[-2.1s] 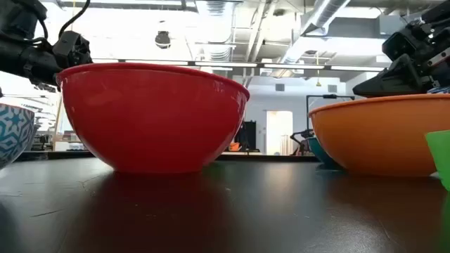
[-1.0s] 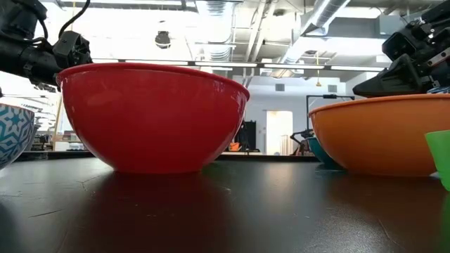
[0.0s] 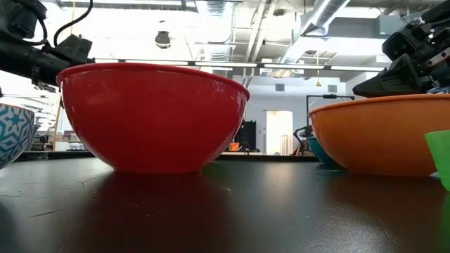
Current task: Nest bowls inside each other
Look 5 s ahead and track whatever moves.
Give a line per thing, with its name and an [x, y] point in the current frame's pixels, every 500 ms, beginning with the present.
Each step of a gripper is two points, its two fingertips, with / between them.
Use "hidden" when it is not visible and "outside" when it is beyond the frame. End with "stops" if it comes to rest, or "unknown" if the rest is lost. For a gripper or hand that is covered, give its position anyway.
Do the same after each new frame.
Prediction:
orange bowl: [391, 135] [391, 135] [391, 135] [391, 135] [391, 135] [391, 135] [374, 129] [291, 97] [208, 65] [143, 49] [148, 86]
left gripper: [121, 93]/[125, 96] [126, 81]/[126, 87] [134, 67]/[130, 76] [139, 73]/[131, 80] [143, 81]/[134, 86] [143, 82]/[134, 86] [142, 82]/[133, 87] [139, 85]/[128, 90] [135, 88]/[123, 93] [131, 90]/[118, 96] [128, 91]/[114, 98]
right gripper: [353, 89]/[355, 92] [345, 74]/[348, 77] [347, 55]/[350, 58] [368, 76]/[374, 78] [378, 111]/[387, 110] [377, 129]/[388, 131] [367, 130]/[374, 131] [309, 105]/[315, 107] [250, 80]/[256, 83] [204, 66]/[209, 69] [202, 95]/[207, 98]

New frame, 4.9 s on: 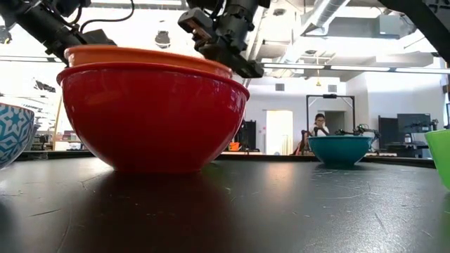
left gripper: [128, 91]/[114, 98] [128, 91]/[114, 98] [128, 91]/[114, 98] [127, 91]/[113, 98] [127, 91]/[112, 98] [127, 91]/[112, 98] [127, 91]/[112, 98] [124, 94]/[110, 101] [122, 97]/[108, 104] [128, 92]/[115, 99] [136, 87]/[123, 94]
right gripper: [202, 91]/[207, 94] [202, 104]/[208, 106] [203, 102]/[211, 105] [208, 91]/[219, 95] [212, 79]/[226, 86] [222, 117]/[236, 123] [222, 132]/[232, 138] [226, 136]/[231, 140] [225, 117]/[229, 120] [221, 78]/[224, 83] [218, 65]/[223, 71]

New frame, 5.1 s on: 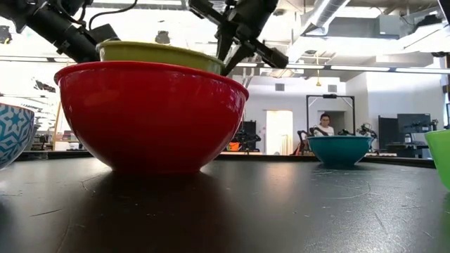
teal bowl: [340, 150] [340, 150] [340, 150] [340, 150] [340, 150] [340, 150] [340, 150] [340, 150] [336, 150] [334, 145] [290, 89]
right gripper: [219, 70]/[224, 76] [212, 87]/[222, 92] [208, 93]/[224, 100] [209, 83]/[228, 91] [234, 72]/[251, 79] [292, 79]/[304, 81] [343, 112]/[354, 112] [361, 139]/[373, 139] [356, 146]/[368, 149] [354, 134]/[359, 135] [312, 82]/[316, 85]

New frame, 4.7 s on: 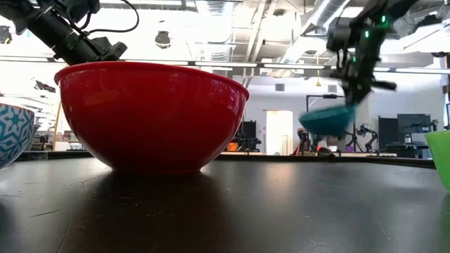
teal bowl: [328, 121] [264, 67] [174, 56] hidden hidden hidden hidden hidden hidden hidden hidden
left gripper: [135, 91]/[122, 98] [135, 91]/[122, 98] [139, 88]/[126, 95] [139, 86]/[127, 93] [139, 86]/[127, 93] [139, 86]/[127, 93] [139, 86]/[127, 93] [138, 87]/[126, 94] [135, 77]/[125, 86] [118, 27]/[118, 47] outside
right gripper: [348, 111]/[352, 112] [288, 63]/[292, 67] [212, 65]/[217, 69] [191, 96]/[197, 99] [209, 77]/[216, 83] [227, 59]/[234, 67] [245, 41]/[253, 51] [291, 13]/[295, 15] outside [245, 28]/[256, 47] [225, 8]/[238, 33]

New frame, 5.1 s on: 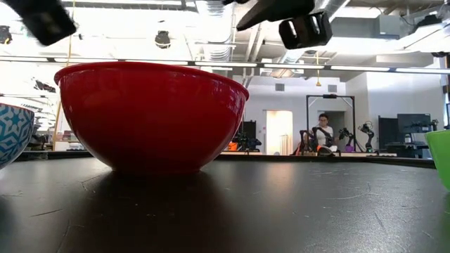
blue and white patterned bowl: [6, 134] [6, 134] [5, 132] hidden [18, 36] [110, 45] hidden hidden hidden hidden hidden
left gripper: outside [0, 116]/[4, 123] [0, 120]/[1, 125] [0, 117]/[0, 120] [18, 42]/[18, 45] [108, 41]/[110, 39] [154, 75]/[157, 73] [162, 105]/[167, 104] [161, 109]/[170, 107] [161, 89]/[171, 87] [150, 41]/[157, 39]
right gripper: [224, 3]/[237, 29] [267, 1]/[275, 11] [279, 0]/[285, 5] [271, 0]/[278, 12] [269, 0]/[277, 14] [259, 2]/[277, 12] [268, 5]/[286, 25] [275, 7]/[290, 34] [273, 6]/[288, 34] [298, 3]/[313, 27] outside

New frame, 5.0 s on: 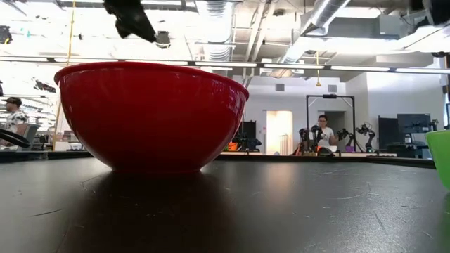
small bright green bowl: [446, 157] [446, 157] [446, 157] [444, 151] [358, 90] [228, 22] [172, 61] hidden hidden hidden hidden
left gripper: [150, 41]/[157, 39] [121, 66]/[111, 78] [108, 77]/[94, 93] [105, 79]/[91, 95] [105, 78]/[91, 95] [106, 78]/[92, 94] [109, 76]/[95, 93] stops
right gripper: outside outside [449, 141]/[449, 144] [449, 134]/[449, 137] [377, 78]/[379, 82] [261, 22]/[266, 27] [198, 76]/[203, 80] [188, 100]/[194, 103] [188, 98]/[197, 103] [185, 96]/[202, 103] [196, 81]/[212, 86]

